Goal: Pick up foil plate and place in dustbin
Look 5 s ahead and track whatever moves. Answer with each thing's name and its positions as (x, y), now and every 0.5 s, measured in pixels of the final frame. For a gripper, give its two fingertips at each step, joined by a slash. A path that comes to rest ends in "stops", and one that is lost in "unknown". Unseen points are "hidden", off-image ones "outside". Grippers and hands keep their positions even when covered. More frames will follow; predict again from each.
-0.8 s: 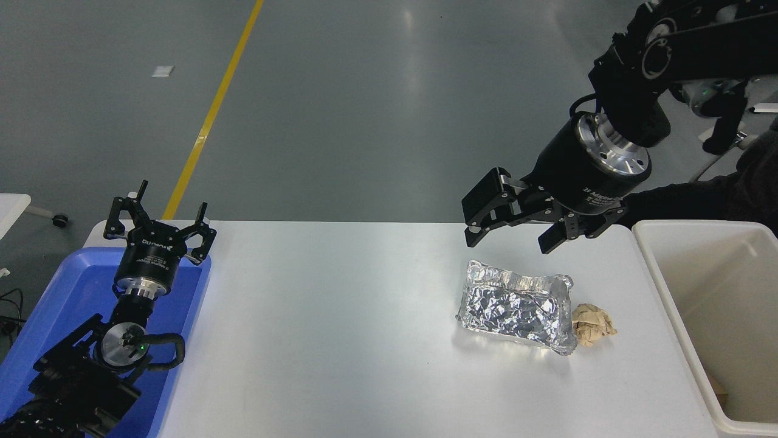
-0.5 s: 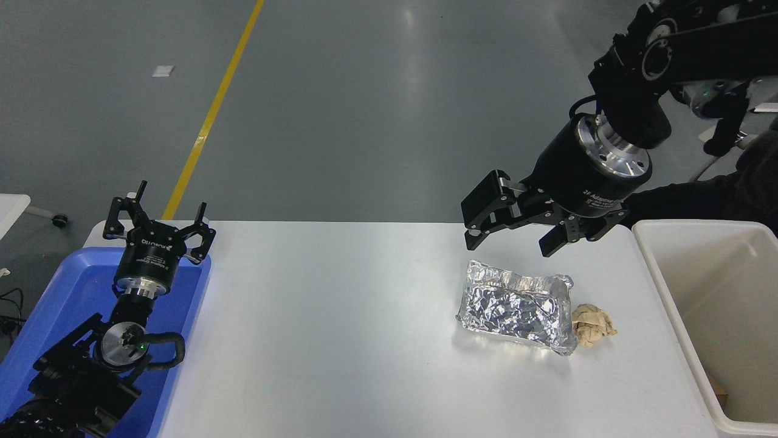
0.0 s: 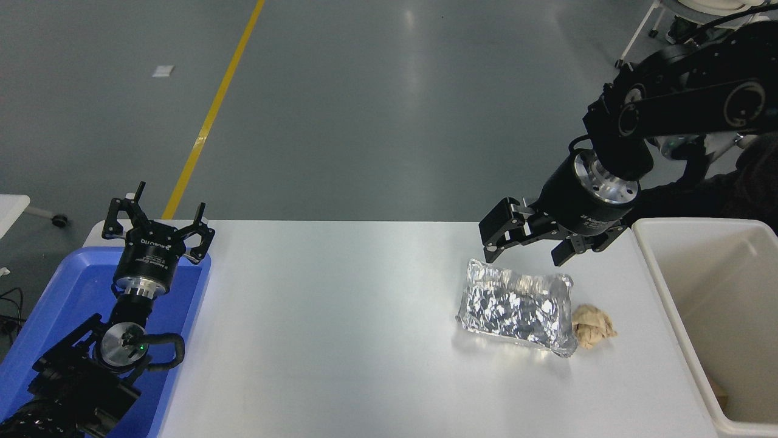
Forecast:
crinkled foil tray: (517, 307) (517, 307) (517, 307) (517, 307) (513, 307) (509, 316) (527, 281) (552, 195) (563, 169) (696, 169) (743, 233)
crumpled brown paper ball: (593, 324) (593, 324) (593, 324) (594, 326) (592, 328) (585, 328) (589, 327) (587, 325) (566, 319) (575, 320) (575, 320)
robot's right gripper: (494, 257)/(556, 260) (531, 255)/(583, 252) (528, 276)/(574, 273) (538, 305)/(583, 302) (549, 310)/(559, 310) (554, 308)/(554, 308) (577, 265)/(577, 265) (614, 178)/(614, 178) (638, 147)/(638, 147) (765, 170)/(765, 170) outside

